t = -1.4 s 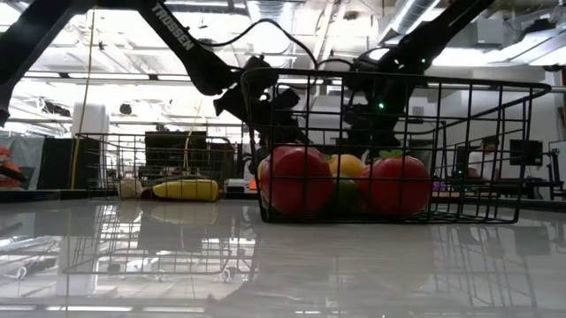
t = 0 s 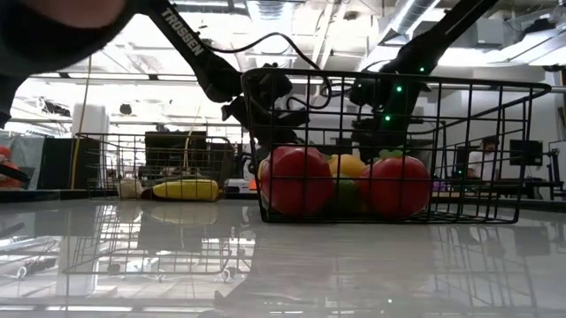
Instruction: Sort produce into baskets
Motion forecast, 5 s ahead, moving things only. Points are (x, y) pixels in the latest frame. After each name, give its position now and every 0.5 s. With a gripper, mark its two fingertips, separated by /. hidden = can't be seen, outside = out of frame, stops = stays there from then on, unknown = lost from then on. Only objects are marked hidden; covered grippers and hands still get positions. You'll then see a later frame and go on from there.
orange: hidden hidden hidden hidden hidden hidden hidden (352, 87) (368, 108) (438, 175) (462, 184)
robot's left gripper: (307, 170)/(316, 176) (307, 179)/(307, 188) (305, 181)/(303, 191) (307, 174)/(309, 180) (306, 183)/(310, 188) (308, 183)/(312, 189) (302, 143)/(306, 148) (293, 89)/(296, 84) (275, 50)/(277, 40) (273, 42)/(271, 29) (235, 59)/(234, 49)
robot's right gripper: (362, 181)/(383, 182) (341, 175)/(355, 177) (347, 183)/(354, 182) (336, 174)/(344, 176) (318, 167)/(322, 167) (321, 186)/(324, 185) (327, 151)/(331, 151) (344, 52)/(341, 70) (370, 66)/(366, 89) (396, 71)/(391, 89) (417, 66)/(414, 84)

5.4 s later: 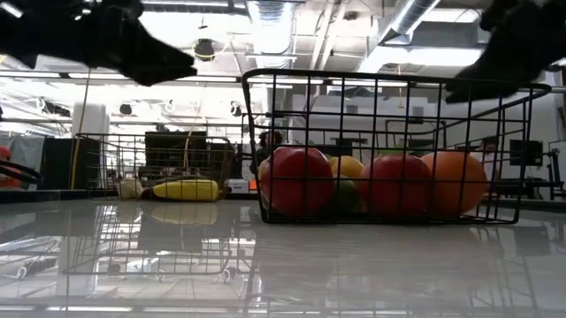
robot's left gripper: (198, 72)/(197, 62) (173, 88)/(170, 78) (159, 77)/(152, 68) (153, 78)/(148, 71) (153, 79)/(148, 75) (153, 74)/(149, 71) (153, 76)/(149, 73) (153, 81)/(148, 80) (153, 80)/(148, 79) (153, 59)/(142, 54) (153, 73)/(140, 71)
robot's right gripper: (443, 85)/(444, 100) (458, 86)/(457, 99) (471, 83)/(468, 93) (473, 84)/(476, 101) (473, 89)/(475, 111) (471, 12)/(454, 50) (426, 52)/(406, 81) (442, 66)/(421, 92) (470, 63)/(440, 91) (484, 77)/(448, 100) (483, 78)/(447, 100)

